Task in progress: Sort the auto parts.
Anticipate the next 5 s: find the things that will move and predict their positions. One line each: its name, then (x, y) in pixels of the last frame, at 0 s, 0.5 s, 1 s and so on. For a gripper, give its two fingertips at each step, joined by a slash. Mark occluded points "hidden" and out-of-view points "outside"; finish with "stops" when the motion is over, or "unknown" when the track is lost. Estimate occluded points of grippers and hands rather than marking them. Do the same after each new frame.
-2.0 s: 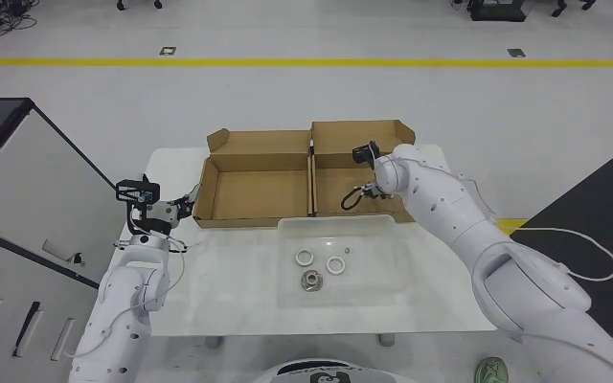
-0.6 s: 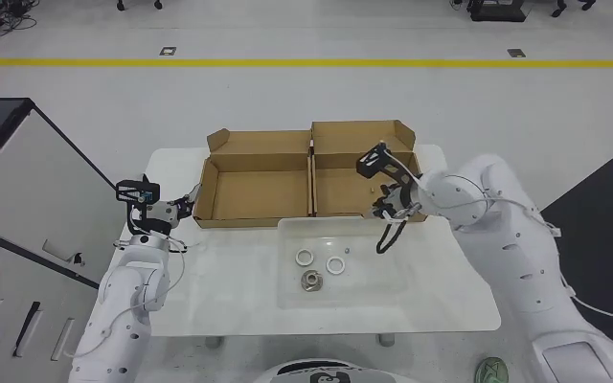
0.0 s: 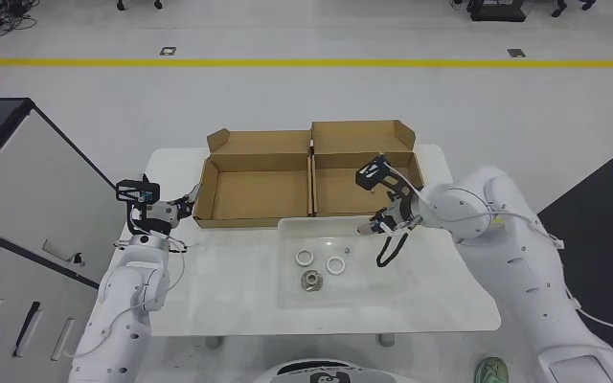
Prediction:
small metal screw: (347, 250) (347, 250) hidden hidden hidden hidden hidden hidden hidden (345, 236) (361, 212)
robot's right gripper: (358, 234)/(398, 200) (349, 258)/(375, 210) (347, 274)/(364, 226) (352, 271)/(360, 246) (345, 263)/(355, 241) (344, 256)/(353, 238) (345, 254)/(353, 240) (349, 252)/(353, 245) (347, 243)/(347, 242) stops

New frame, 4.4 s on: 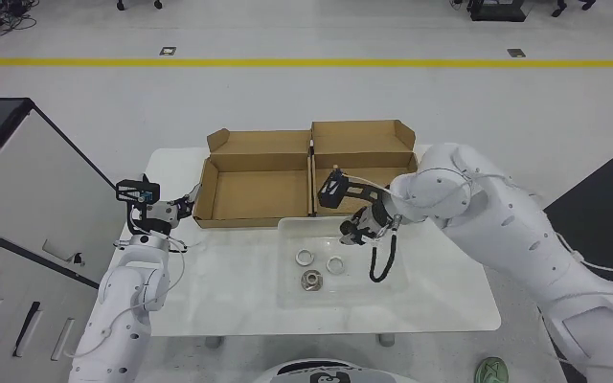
small metal screw: (342, 240) (358, 216) (373, 192) (391, 168) (425, 152) (462, 142) (440, 140) (412, 146) (435, 128) (403, 142) (461, 125)
robot's right gripper: (347, 238)/(347, 237) (349, 242)/(349, 242) (364, 203)/(364, 203) (387, 173)/(386, 174) (394, 158)/(393, 158) (418, 158)/(416, 158) (437, 148)/(435, 148) (379, 163)/(378, 164) (452, 131)/(451, 132) (396, 151)/(394, 152) (449, 138)/(447, 138)

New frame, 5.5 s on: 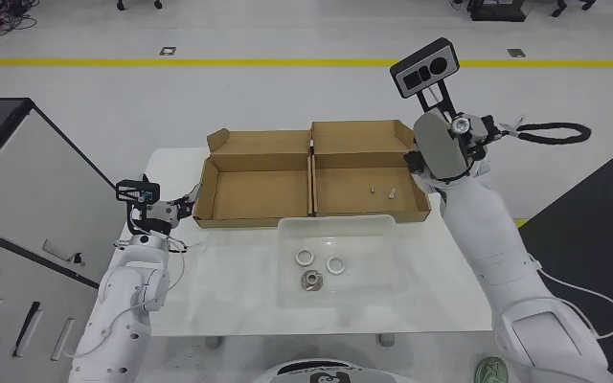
small metal screw: (461, 125) (417, 124) (373, 123) hidden hidden hidden hidden hidden hidden hidden (336, 180)
robot's right gripper: (448, 137)/(447, 138) (402, 119)/(401, 119) (371, 121)/(371, 121) (365, 146)/(366, 146) (354, 173)/(354, 173) (352, 183)/(353, 182) (351, 188)/(351, 188) (350, 189)/(350, 189) (336, 189)/(357, 184) (320, 174)/(359, 168) (334, 167)/(367, 164)

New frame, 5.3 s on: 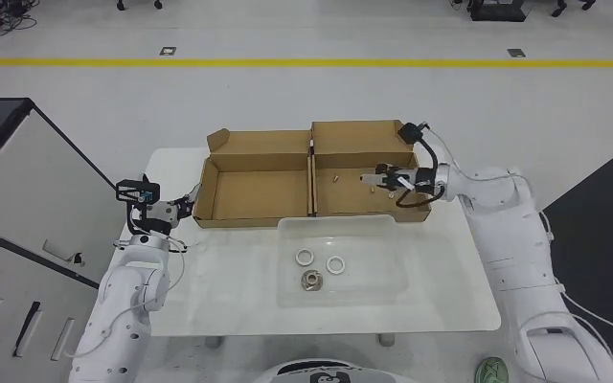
small metal screw: (335, 178) (330, 179) (325, 180) (323, 180) (323, 180) (323, 180) (323, 180) hidden hidden hidden hidden
robot's left gripper: (140, 178)/(202, 186) (140, 178)/(202, 186) (140, 178)/(202, 186) (145, 158)/(210, 176) (212, 147)/(268, 187) (273, 165)/(312, 215) (314, 200)/(336, 257) (320, 203)/(339, 259) (328, 209)/(338, 267) (336, 218)/(339, 273) (338, 232)/(337, 264)
robot's right gripper: (360, 181)/(378, 176) (411, 184)/(401, 189) (424, 187)/(404, 193) stops

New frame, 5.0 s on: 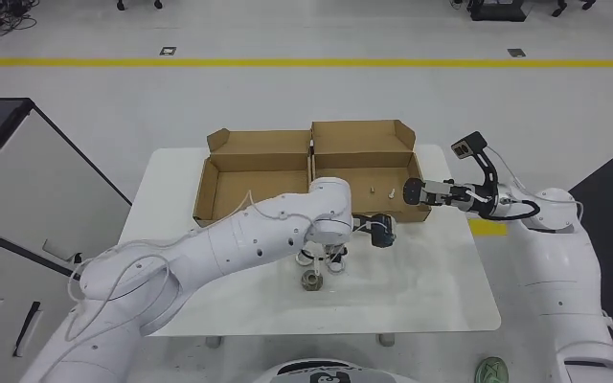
silver-white ring: (335, 265) (335, 265) (335, 265) (335, 265) (335, 265) (335, 265) (335, 266) (339, 258) (341, 248) (341, 243) (351, 207)
robot's left gripper: (338, 232)/(337, 264) (339, 241)/(339, 267) (341, 245)/(340, 270) (336, 245)/(336, 269) (335, 248)/(335, 270) (335, 249)/(335, 270) (336, 252)/(336, 270) (341, 254)/(341, 255) (340, 231)/(340, 232) (341, 232)/(341, 233) (358, 204)/(359, 204)

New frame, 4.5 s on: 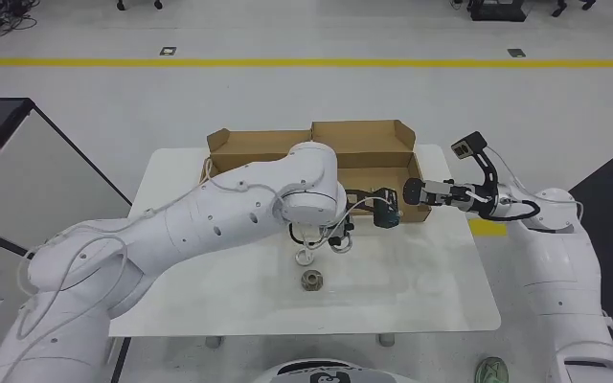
silver-white ring: (341, 243) (351, 207) (344, 179) (313, 165) (305, 156) (248, 124) (198, 94) (277, 121) (252, 118) (247, 118) (267, 124)
robot's left gripper: (341, 232)/(341, 233) (358, 204)/(359, 204) (354, 166)/(354, 167) (338, 154)/(337, 155) (323, 142)/(323, 143) (271, 107)/(270, 108) (225, 79)/(223, 80) (305, 111)/(304, 111) (213, 84)/(212, 85) (297, 112)/(296, 113) (274, 104)/(273, 105)

